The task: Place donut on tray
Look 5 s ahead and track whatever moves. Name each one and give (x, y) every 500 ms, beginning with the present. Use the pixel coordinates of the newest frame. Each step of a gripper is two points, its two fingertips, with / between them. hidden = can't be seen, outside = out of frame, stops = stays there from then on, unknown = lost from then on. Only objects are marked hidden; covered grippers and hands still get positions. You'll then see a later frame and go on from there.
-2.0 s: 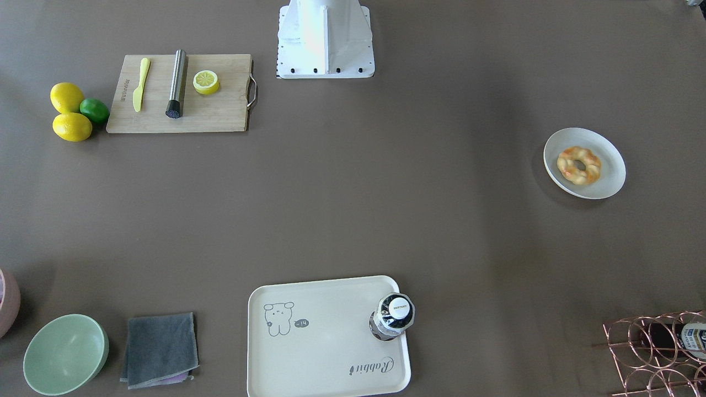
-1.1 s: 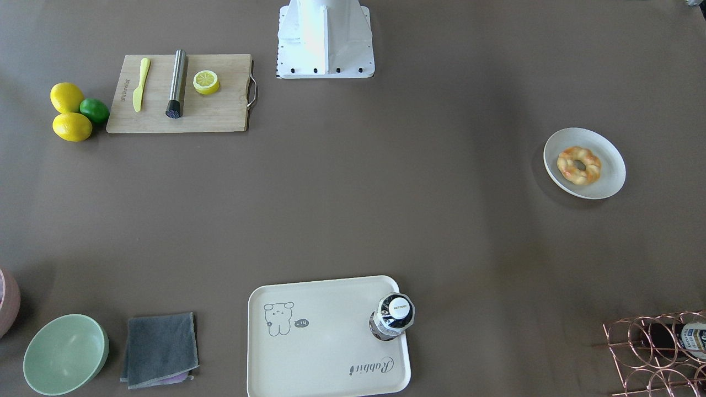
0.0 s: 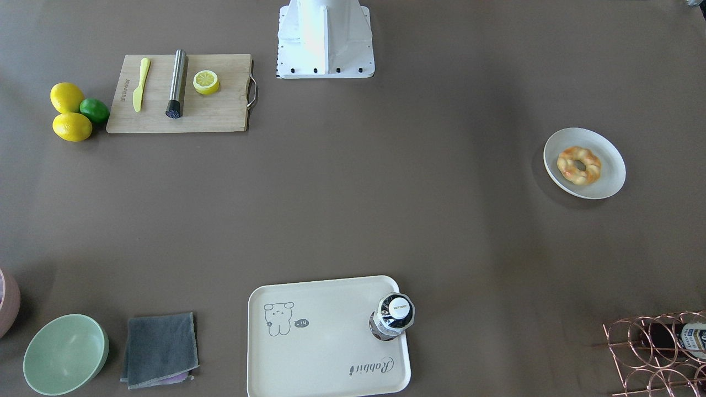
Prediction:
robot's left gripper: outside outside outside/(696, 152) outside/(674, 160) (664, 181)/(630, 173) (630, 183)/(600, 175) (654, 192)/(624, 185) (702, 194)/(668, 185) (699, 185)/(666, 176) (655, 180)/(625, 173) (639, 157)/(612, 148)

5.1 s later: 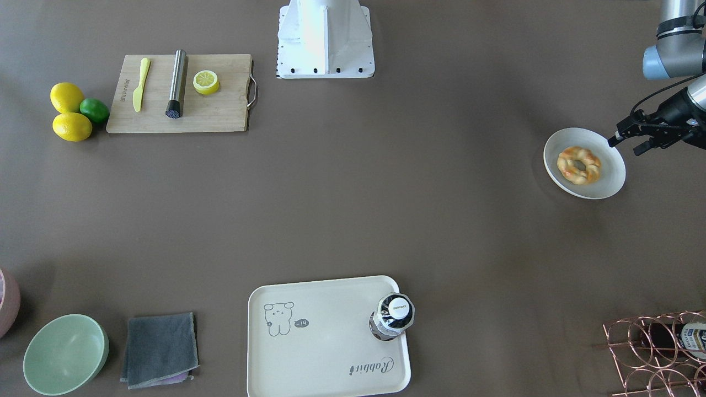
white plate: (585, 163) (585, 163) (585, 163) (578, 161) (570, 155) (545, 146) (483, 149) (421, 152) (373, 151) (351, 144) (328, 137)
golden twisted donut: (579, 165) (579, 165) (579, 165) (573, 163) (565, 157) (541, 148) (483, 152) (425, 156) (380, 156) (359, 149) (337, 142)
robot's left gripper: (636, 153)/(611, 144) (632, 154)/(609, 147) (631, 165)/(610, 160) (620, 167)/(619, 167) (604, 158)/(603, 158) (585, 158)/(584, 158) (529, 180)/(528, 180) (472, 169)/(471, 169) (415, 143)/(413, 143) (385, 132)/(384, 131) (373, 132)/(372, 132)
robot's right gripper: outside outside outside outside outside outside outside (30, 181)/outside (78, 185)/(30, 198) (211, 161)/(166, 174) (264, 138)/(221, 155)

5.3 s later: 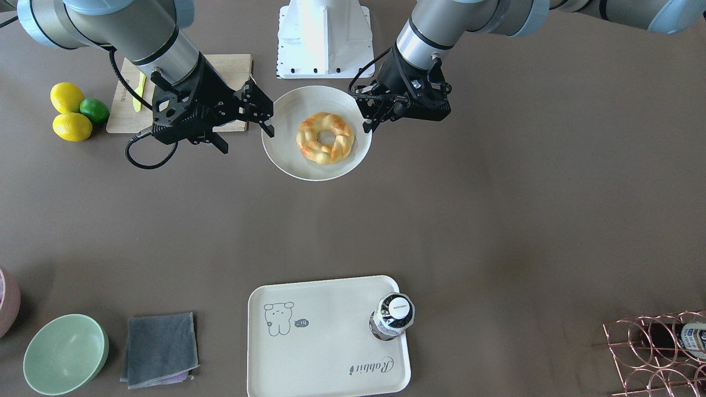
white plate: (317, 133) (312, 134) (307, 135) (302, 136) (302, 136) (302, 137) (301, 137) (298, 145) (292, 160) (274, 208) (282, 261)
golden twisted donut: (325, 138) (320, 139) (316, 139) (311, 140) (311, 141) (311, 143) (308, 149) (304, 159) (297, 174) (279, 222) (288, 274)
robot's left gripper: (368, 130)/(367, 129) (359, 126)/(357, 126) (356, 132)/(355, 131) (354, 131)/(353, 131) (354, 132)/(352, 132) (353, 131)/(348, 131) (366, 129)/(335, 126) (372, 127)/(332, 124) (374, 129)/(333, 126) (401, 142)/(362, 141) (467, 152)/(429, 149)
robot's right gripper: (271, 135)/(229, 150) (270, 136)/(231, 149) (259, 143)/(240, 149) (254, 146)/(245, 149) (250, 147)/(248, 148) (252, 145)/(250, 145) (251, 145)/(249, 145) (245, 154)/(243, 155) (241, 164)/(240, 164) (224, 210)/(223, 210) (229, 277)/(227, 277)

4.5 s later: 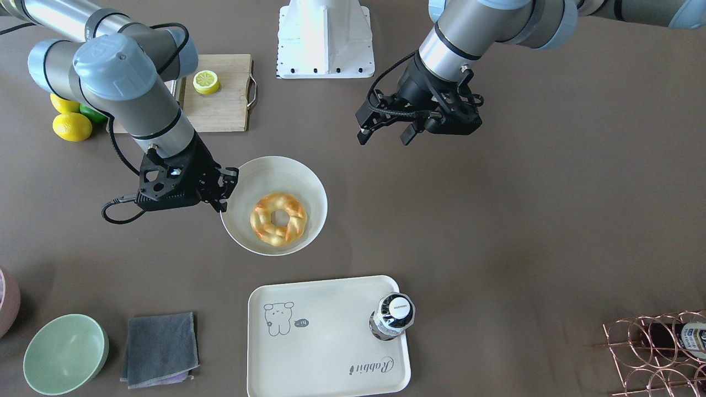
white plate: (274, 206) (282, 259) (290, 312) (300, 324) (310, 330) stops
golden twisted donut: (279, 219) (288, 272) (297, 324) (306, 335) (315, 341) stops
robot's left gripper: (400, 141)/(360, 140) (464, 151)/(425, 149) (575, 159)/(535, 154) (658, 162)/(616, 156) (679, 164)/(637, 159) (691, 165)/(649, 159) outside outside outside outside outside
robot's right gripper: (225, 207)/(223, 208) (229, 274)/(228, 275) (238, 312)/(236, 313) (248, 326)/(247, 326) (264, 328)/(261, 328) (203, 330)/(162, 331) (36, 254)/outside outside outside outside outside

